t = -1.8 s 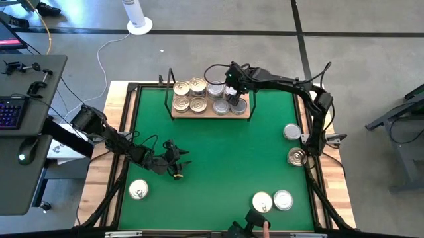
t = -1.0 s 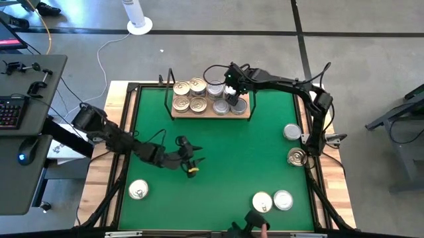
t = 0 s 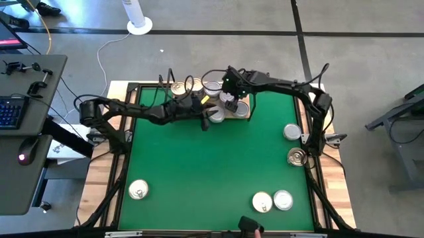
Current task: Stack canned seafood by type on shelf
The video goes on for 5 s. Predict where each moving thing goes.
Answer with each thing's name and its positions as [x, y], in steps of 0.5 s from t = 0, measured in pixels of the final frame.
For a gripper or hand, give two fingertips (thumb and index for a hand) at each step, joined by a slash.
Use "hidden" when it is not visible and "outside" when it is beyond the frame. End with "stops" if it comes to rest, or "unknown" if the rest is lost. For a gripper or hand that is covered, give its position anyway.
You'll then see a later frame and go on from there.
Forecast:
human hand: [252, 237]/[257, 229] [251, 237]/[255, 230] [251, 237]/[255, 231] [251, 237]/[255, 231] [250, 237]/[254, 232] [249, 237]/[254, 233] [253, 237]/[258, 232] [261, 237]/[265, 231] [257, 237]/[261, 230] [253, 237]/[257, 230] outside
robot's left gripper: [216, 106]/[218, 110] [216, 104]/[218, 108] [222, 97]/[223, 98] [226, 95]/[227, 97] [225, 95]/[225, 96] [225, 96]/[225, 96] [224, 97]/[224, 97] [228, 92]/[228, 92] [203, 105]/[203, 105] [189, 115]/[189, 115] [189, 115]/[189, 115]
robot's right gripper: [228, 104]/[234, 90] [226, 103]/[232, 89] [226, 104]/[232, 90] [228, 104]/[233, 90] [227, 106]/[229, 92] [227, 106]/[230, 91] [230, 104]/[233, 89] [230, 98]/[235, 83] [221, 98]/[224, 88] [225, 93]/[226, 93] [235, 86]/[235, 86]

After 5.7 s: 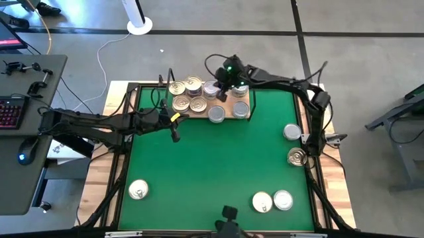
silver can: [211, 90] [211, 90] [221, 89] stops
silver can: [216, 114] [216, 114] [216, 114] [217, 113] [219, 111] [221, 108] [223, 106] stops
robot's right gripper: [214, 85]/[214, 85] [212, 88]/[212, 88] [222, 87]/[222, 87] [222, 86]/[222, 86] [213, 116]/[213, 116] [219, 110]/[219, 110] [222, 105]/[222, 105] [238, 110]/[238, 110] [238, 106]/[238, 106] [235, 104]/[235, 104] [234, 102]/[234, 102]

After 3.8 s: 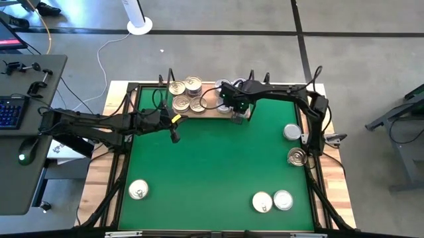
gold pull-tab can: [193, 86] [193, 86] [193, 86] [193, 86] [193, 86] [193, 86] [193, 86] [196, 86] [202, 87] stops
robot's left gripper: [188, 117]/[188, 117] [188, 117]/[188, 117] [188, 117]/[188, 117] [188, 117]/[188, 117] [188, 116]/[188, 116] [178, 98]/[178, 98] [194, 85]/[194, 85] [199, 85]/[199, 85] [207, 86]/[207, 86] [196, 80]/[196, 80] [157, 77]/[157, 77]
robot's right gripper: [238, 109]/[238, 109] [237, 104]/[237, 104] [234, 103]/[234, 103] [221, 110]/[221, 110] [221, 109]/[221, 109] [210, 110]/[210, 110] [229, 130]/[229, 130] [241, 138]/[241, 138] [240, 139]/[240, 139] stops

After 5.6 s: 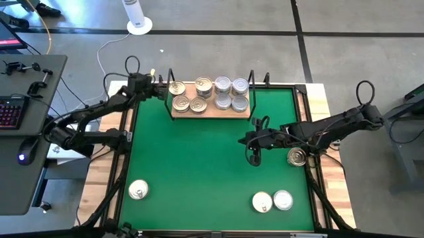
gold pull-tab can: [177, 89] [177, 89] [179, 89] [182, 89] [184, 89] [187, 89] [190, 89] stops
robot's left gripper: [160, 86]/[160, 86] [162, 90]/[162, 90] [169, 89]/[169, 89] [176, 90]/[176, 90] [179, 88]/[179, 88] [179, 88]/[179, 88] [181, 86]/[181, 86] [167, 87]/[167, 87] [155, 75]/[155, 75] [189, 104]/[189, 104] [194, 106]/[194, 106]

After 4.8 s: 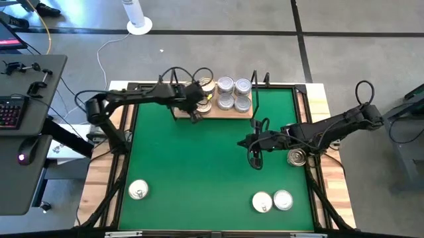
silver can: [291, 132] [291, 132] [291, 132] [291, 132] [291, 132] [291, 132] [291, 132] [291, 132] [285, 134] [275, 137] [266, 140]
robot's left gripper: [195, 106]/[195, 106] [192, 102]/[192, 102] [196, 103]/[196, 103] [194, 102]/[194, 102] [186, 117]/[186, 117] [168, 167]/[168, 167] [182, 172]/[182, 172] [200, 165]/[200, 165] [207, 155]/[207, 155] stops
robot's right gripper: [238, 144]/[238, 144] [238, 144]/[238, 144] [238, 144]/[238, 144] [233, 142]/[233, 142] [212, 149]/[212, 149] [226, 150]/[226, 150] [239, 170]/[239, 170] [265, 179]/[266, 170] [281, 138]/[286, 132] [291, 128]/[291, 128] [271, 134]/[271, 134]

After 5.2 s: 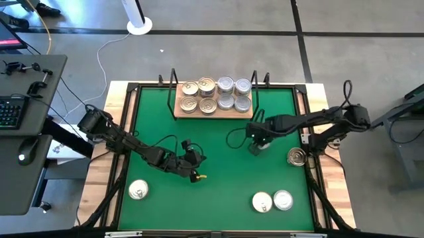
silver can: [262, 141] [253, 144] [241, 148] [218, 152] [213, 154] [212, 154] [210, 153] [209, 152] [208, 151] [209, 151] [211, 149]
robot's left gripper: [207, 158]/[207, 158] [206, 159]/[206, 159] [207, 157]/[207, 157] [207, 156]/[207, 156] [200, 157]/[200, 157] [198, 158]/[198, 158] [201, 154]/[201, 154] [207, 156]/[207, 156] [203, 160]/[203, 160] [201, 152]/[201, 152] [205, 151]/[205, 151]
robot's right gripper: [257, 140]/[257, 140] [243, 149]/[243, 148] [245, 147]/[248, 141] [217, 154]/[218, 148] [219, 155]/[221, 145] [233, 163]/[233, 148] [218, 167]/[217, 151] [213, 161]/[213, 146] [215, 161]/[215, 149] [214, 160]/[215, 147] [210, 159]/[211, 143]

